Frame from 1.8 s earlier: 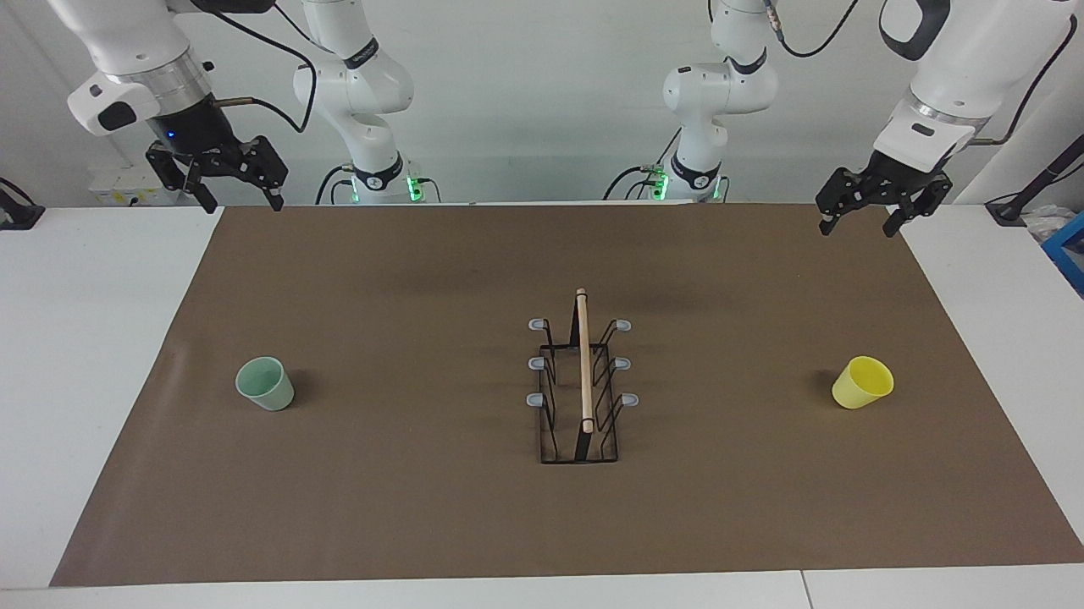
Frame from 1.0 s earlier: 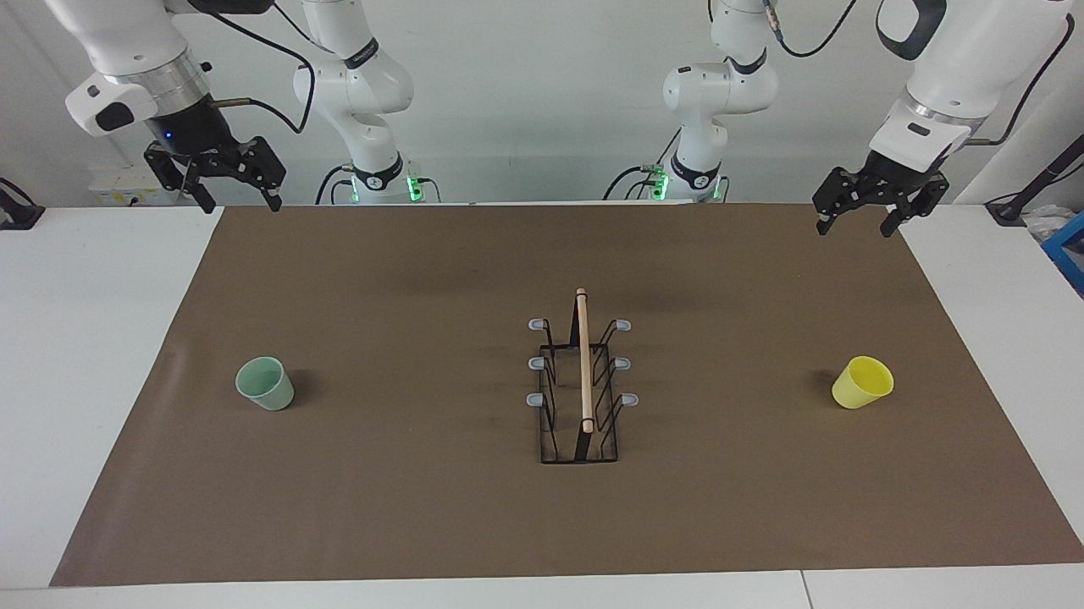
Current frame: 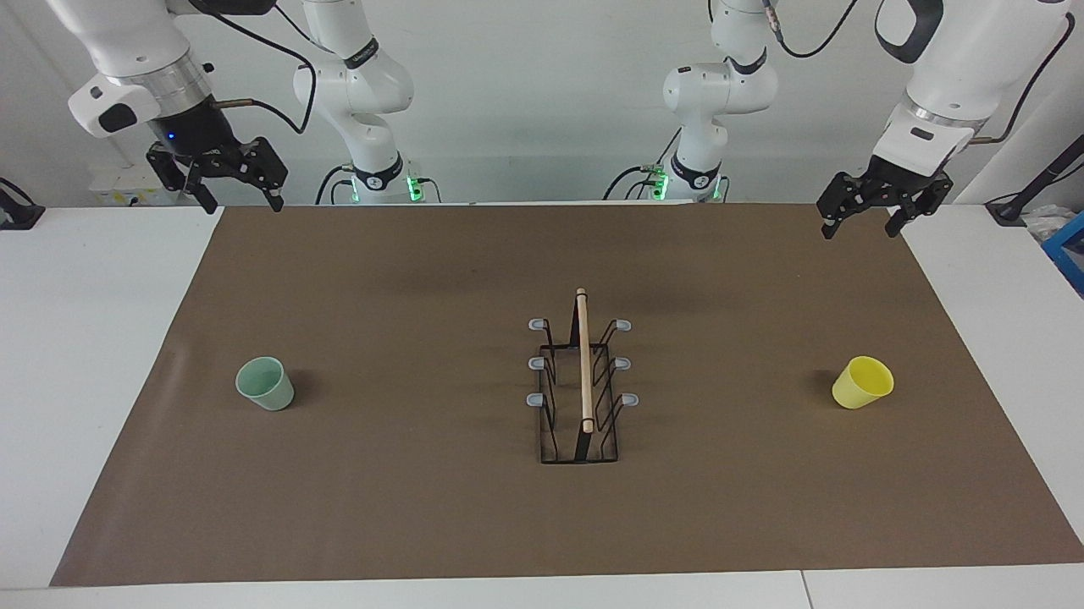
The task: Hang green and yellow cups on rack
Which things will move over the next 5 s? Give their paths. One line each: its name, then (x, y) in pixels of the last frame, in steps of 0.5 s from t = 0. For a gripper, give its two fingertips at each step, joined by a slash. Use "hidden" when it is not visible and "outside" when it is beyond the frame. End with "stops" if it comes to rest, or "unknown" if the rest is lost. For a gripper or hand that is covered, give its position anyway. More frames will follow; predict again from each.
robot's left gripper: (831, 234)/(890, 232) (859, 268)/(912, 264) (893, 312)/(929, 295) (911, 348)/(915, 312) (922, 378)/(907, 335) (934, 390)/(903, 346) (911, 392)/(878, 351) (891, 391)/(855, 353) (886, 388)/(846, 355) (891, 392)/(848, 361) (879, 398)/(836, 368)
robot's right gripper: (215, 209)/(276, 207) (222, 224)/(283, 222) (251, 258)/(309, 255) (274, 301)/(332, 298) (276, 322)/(332, 313) (267, 318)/(317, 297) (256, 311)/(300, 284) (258, 326)/(296, 296) (253, 343)/(285, 311) (264, 356)/(286, 322) (273, 374)/(287, 337)

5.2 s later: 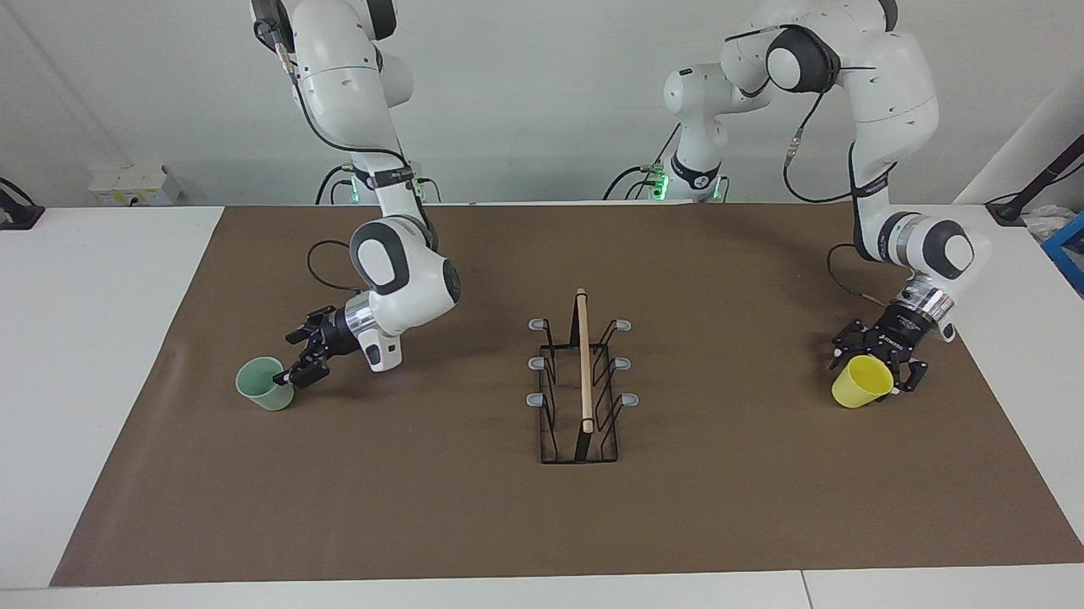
yellow cup: (862, 382) (862, 382) (859, 382) (864, 384) (894, 384) (906, 377) (892, 361) (859, 353) (811, 340) (744, 330) (697, 327)
robot's left gripper: (878, 401)/(835, 371) (875, 403)/(831, 373) (874, 405)/(830, 375) (876, 405)/(842, 383) (907, 406)/(870, 384) (921, 399)/(884, 377) (907, 386)/(874, 362) (879, 379)/(853, 354) (828, 366)/(815, 340) (744, 354)/(749, 330) (696, 344)/(713, 324)
robot's right gripper: (277, 380)/(288, 343) (283, 384)/(292, 347) (290, 391)/(296, 353) (301, 399)/(303, 362) (289, 404)/(289, 366) (282, 404)/(279, 367) (279, 405)/(274, 368) (272, 409)/(265, 371) (270, 410)/(263, 373) stops

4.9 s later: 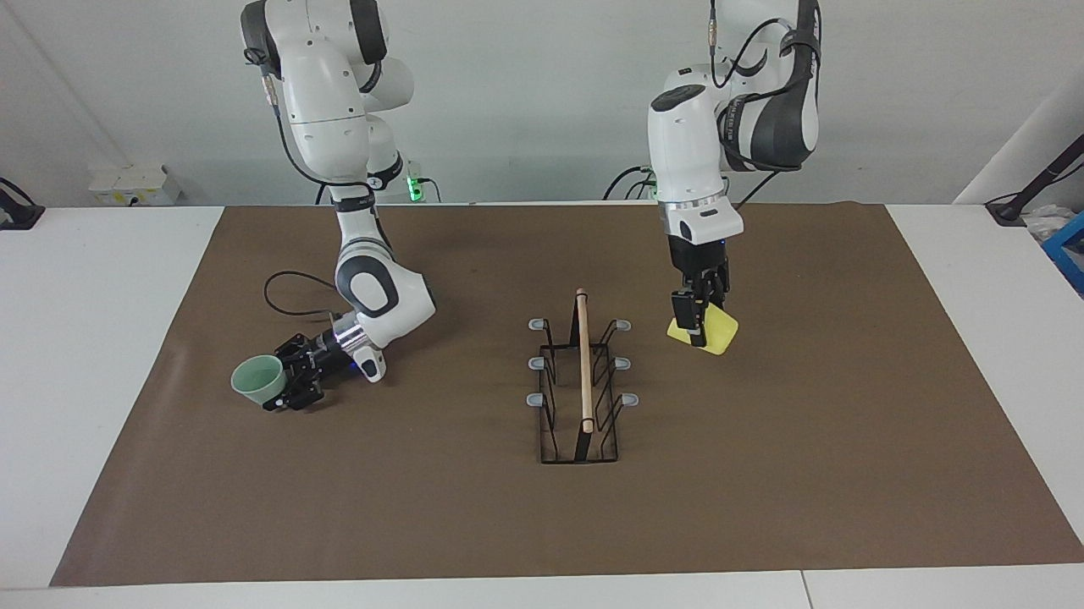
green cup: (261, 381) (262, 374) (259, 354) (277, 333) (328, 318) (362, 297) (397, 263) (422, 242) (430, 237) (445, 240) (478, 249)
yellow cup: (703, 328) (673, 320) (658, 316) (640, 311) (619, 310) (617, 331) stops
robot's left gripper: (701, 345)/(717, 325) (671, 334)/(693, 316) (659, 325)/(685, 308) (636, 330)/(664, 313) (612, 323)/(640, 307) (598, 320)/(638, 299) (610, 317)/(650, 291) (673, 332)/(721, 304) (734, 307)/(792, 292) (796, 280)/(857, 277) (817, 251)/(881, 252)
robot's right gripper: (266, 408)/(260, 381) (266, 406)/(261, 380) (265, 388)/(267, 361) (280, 361)/(292, 333) (331, 344)/(350, 318) (355, 320)/(378, 294) (391, 287)/(418, 259) (421, 270)/(446, 237) (431, 264)/(456, 230) (449, 262)/(473, 227) (483, 269)/(505, 236)

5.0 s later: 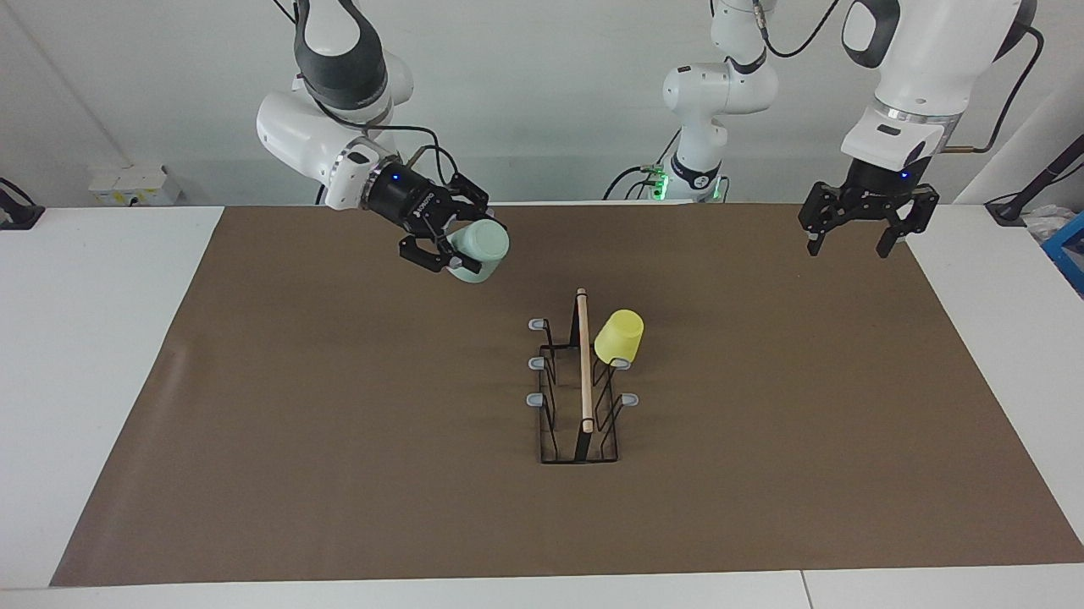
green cup: (478, 249) (502, 271) (522, 290) (532, 297) (535, 306) (541, 317) (547, 324) (544, 341) stops
robot's left gripper: (817, 251)/(881, 252) (820, 242)/(883, 245) (814, 237)/(875, 240) stops
robot's right gripper: (482, 269)/(505, 236) (511, 301)/(531, 269) (527, 306)/(547, 276) (536, 312)/(556, 283) (536, 320)/(557, 292) (546, 332)/(565, 304) (550, 337)/(568, 309) (541, 344)/(567, 305) (532, 351)/(561, 314) (530, 347)/(560, 310) (528, 341)/(556, 301)

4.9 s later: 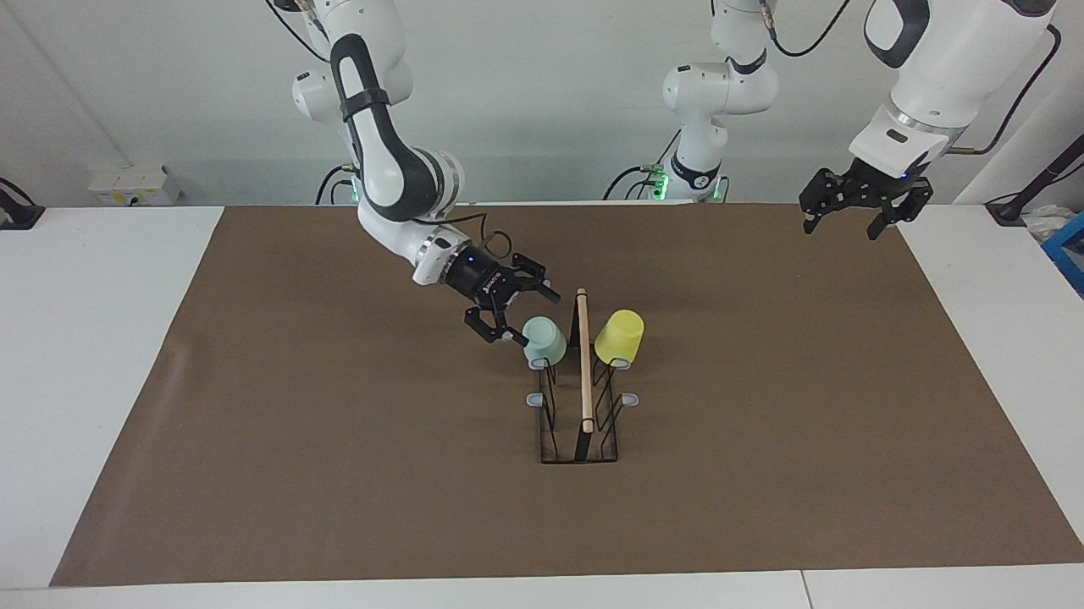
robot's right gripper: (529, 341)/(558, 302) (520, 336)/(548, 295) (495, 341)/(520, 302) (464, 352)/(481, 318) (428, 359)/(433, 327) (384, 350)/(376, 318) (338, 333)/(322, 299) (309, 303)/(309, 262) (303, 294)/(333, 253) (281, 267)/(333, 238) (275, 253)/(333, 240)

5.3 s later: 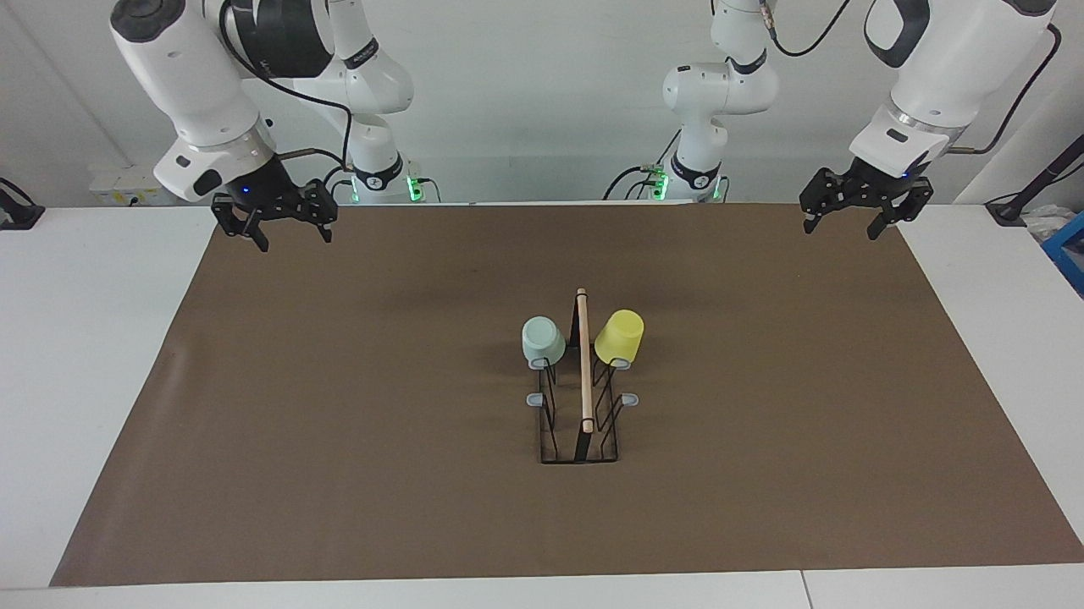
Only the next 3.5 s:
robot's right gripper: (267, 246)/(325, 238) (240, 220)/(301, 214) (234, 204)/(294, 199) (210, 210)/(271, 206) (215, 219)/(274, 218) stops

